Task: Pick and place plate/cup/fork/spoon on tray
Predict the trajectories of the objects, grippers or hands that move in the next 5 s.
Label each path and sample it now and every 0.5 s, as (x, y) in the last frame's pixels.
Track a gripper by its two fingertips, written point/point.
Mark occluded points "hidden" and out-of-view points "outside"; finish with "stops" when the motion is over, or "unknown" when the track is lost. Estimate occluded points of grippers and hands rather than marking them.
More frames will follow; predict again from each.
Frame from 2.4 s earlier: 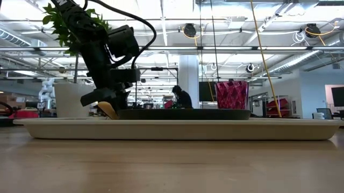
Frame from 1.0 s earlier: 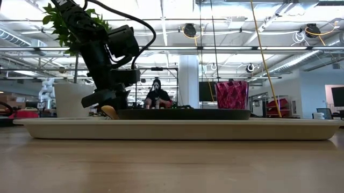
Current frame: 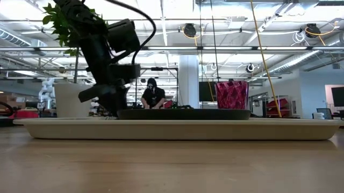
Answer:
robot's left gripper: (126, 117)/(122, 120) (127, 107)/(124, 110) (124, 108)/(121, 111) (121, 111)/(117, 113) (123, 117)/(119, 120) (123, 116)/(119, 119) (120, 117)/(116, 120) (122, 116)/(118, 119) (123, 113)/(119, 116) (127, 103)/(123, 106) (124, 89)/(121, 90)

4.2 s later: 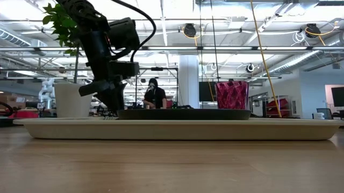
robot's left gripper: (123, 111)/(120, 114) (128, 94)/(124, 97) (125, 84)/(121, 86) (108, 31)/(106, 30) (89, 10)/(85, 7) (92, 38)/(88, 34) (80, 39)/(76, 35) (83, 52)/(79, 48) (79, 50)/(79, 50) stops
robot's right gripper: outside outside outside outside outside (236, 32)/(235, 33) (259, 41)/(258, 42) (261, 43)/(260, 44) (265, 65)/(264, 66) (263, 46)/(262, 47) (269, 37)/(268, 38)

